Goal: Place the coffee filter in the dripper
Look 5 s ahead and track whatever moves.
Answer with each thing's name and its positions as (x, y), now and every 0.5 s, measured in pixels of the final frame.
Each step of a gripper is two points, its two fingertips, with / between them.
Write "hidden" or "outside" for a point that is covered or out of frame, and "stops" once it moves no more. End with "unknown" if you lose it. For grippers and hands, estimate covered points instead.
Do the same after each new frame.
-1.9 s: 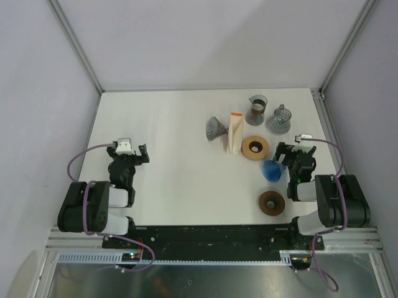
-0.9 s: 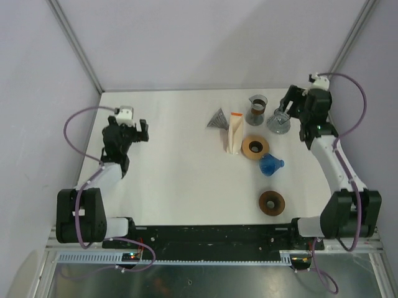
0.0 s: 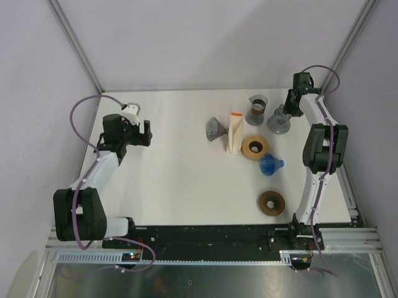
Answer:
glass server with handle: (279, 120) (284, 119) (264, 114) (219, 150) (203, 168) (200, 170) stops
robot's right gripper: (287, 114)/(293, 115) (292, 116)/(292, 116) (291, 101)/(291, 101) (223, 147)/(223, 147) (211, 162)/(211, 162) (205, 164)/(208, 163) (212, 156)/(227, 152) (264, 175)/(286, 180) (254, 197)/(271, 200) (259, 204)/(263, 204) (231, 198)/(234, 196)

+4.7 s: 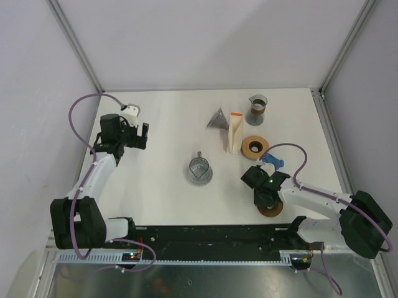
dark wooden ring: (271, 204) hidden hidden hidden (198, 150) (194, 147) (195, 150) (195, 153) (197, 156) (197, 160) (194, 159)
gray ribbed glass dripper: (218, 121) (217, 124) (216, 127) (216, 127) (215, 126) (217, 123) (217, 121) (216, 124) (216, 128) stops
robot's left gripper: (127, 133)/(146, 138) (152, 124)/(166, 132) (190, 141)/(197, 151) (200, 152)/(202, 154) (196, 148)/(196, 148) (187, 143)/(187, 143) (190, 148)/(190, 148) (189, 149)/(189, 149) (185, 148)/(190, 150) (183, 148)/(189, 149) (182, 147)/(189, 149)
robot's right gripper: (260, 204)/(261, 204) (212, 188)/(216, 185) (199, 168)/(202, 164) (196, 165)/(200, 160) (196, 165)/(207, 153) (211, 142)/(224, 134) (204, 148)/(208, 144) (205, 150)/(205, 150) (207, 154)/(207, 154) (206, 159)/(206, 159) (203, 157)/(203, 157)

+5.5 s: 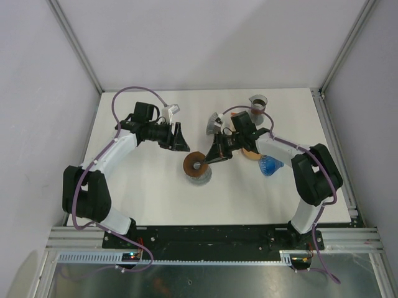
gray ribbed glass dripper: (215, 124) (217, 121) (217, 121) (216, 124) (216, 129) (215, 131) (215, 129) (206, 119) (199, 128) (192, 148) (193, 150)
robot's left gripper: (182, 147)/(189, 149) (182, 147)/(189, 149) (182, 147)/(189, 149) (177, 145)/(187, 148) (171, 141)/(181, 144) (165, 138)/(175, 140) (165, 138)/(175, 140) (165, 138)/(176, 140) (162, 126)/(174, 131) (173, 129)/(184, 135) (182, 141)/(189, 145)
robot's right gripper: (205, 162)/(205, 162) (207, 161)/(211, 162) (210, 158)/(219, 158) (223, 134)/(237, 131) (211, 107)/(229, 104) (209, 123)/(220, 117) (219, 122)/(219, 122) (215, 106)/(215, 106) (209, 128)/(209, 128) (202, 143)/(202, 143) (205, 146)/(205, 146)

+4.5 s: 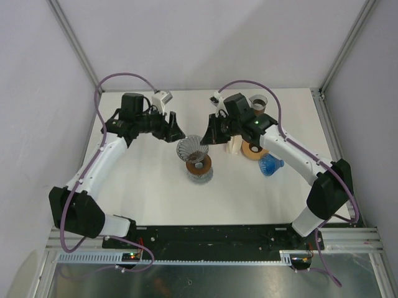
gray ribbed glass dripper: (192, 148) (193, 150) (194, 151) (195, 153) (197, 154) stops
robot's left gripper: (174, 130)/(185, 136) (183, 142)/(189, 145) (189, 145)/(189, 145) (190, 145)/(190, 145) (191, 147)/(191, 147) stops
robot's right gripper: (202, 143)/(202, 143) (204, 146)/(204, 146) (205, 146)/(205, 146) (206, 147)/(206, 147) (208, 149)/(208, 149) (207, 152)/(207, 152) (205, 153)/(206, 153) (205, 155)/(205, 155) stops

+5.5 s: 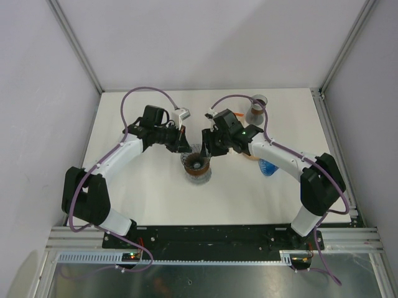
glass server with handle: (198, 171) (197, 171) (189, 164) (174, 153) (170, 151) (171, 151) (172, 151) (173, 152) (180, 155) (189, 161) (186, 161)
dark wooden ring: (197, 165) (196, 165) (187, 157) (171, 146) (168, 143) (168, 143) (170, 143) (171, 145) (178, 149) (188, 155) (185, 155)
gray ribbed glass dripper: (195, 158) (195, 158) (186, 150) (169, 139) (166, 136) (166, 137) (168, 137) (169, 138) (177, 143) (187, 149) (183, 148)
robot's left gripper: (191, 151)/(191, 151) (190, 151)/(190, 151) (180, 144)/(180, 144) (159, 133)/(159, 133) (159, 131)/(159, 131) (160, 131)/(160, 131) (161, 132)/(161, 132) (163, 132)/(163, 132) (170, 136)/(170, 136) (183, 142)/(183, 142) (174, 146)/(181, 151)
robot's right gripper: (201, 156)/(208, 155) (201, 149)/(210, 147) (214, 140)/(224, 138) (225, 141)/(235, 140) (236, 135)/(242, 135) (236, 131)/(241, 131) (236, 133)/(240, 134) (236, 134)/(236, 134) (238, 132)/(238, 132) (232, 134)/(232, 134) (210, 149)/(210, 149)

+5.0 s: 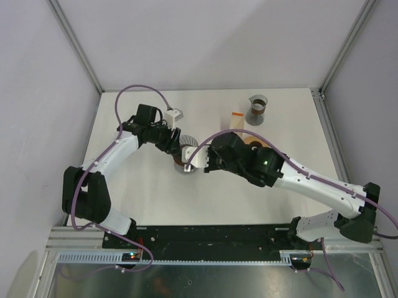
white paper coffee filter: hidden hidden hidden hidden hidden hidden (180, 145) (180, 140) (179, 135) (177, 132) (176, 131)
robot's left gripper: (175, 146)/(181, 151) (167, 134)/(178, 142) (160, 123)/(173, 133) (177, 127)/(185, 138) (179, 134)/(187, 148) (181, 136)/(188, 148) (182, 140)/(183, 142) (178, 137)/(178, 137) (176, 130)/(176, 130) (175, 124)/(175, 124) (176, 123)/(176, 123)
robot's right gripper: (210, 149)/(210, 149) (196, 139)/(196, 139) (188, 139)/(188, 139) (187, 148)/(187, 148) (187, 147)/(187, 147) (188, 145)/(188, 145) (188, 144)/(188, 144) (189, 145)/(189, 145) (189, 151)/(188, 134) (186, 118)/(203, 114) (180, 117)/(194, 120)

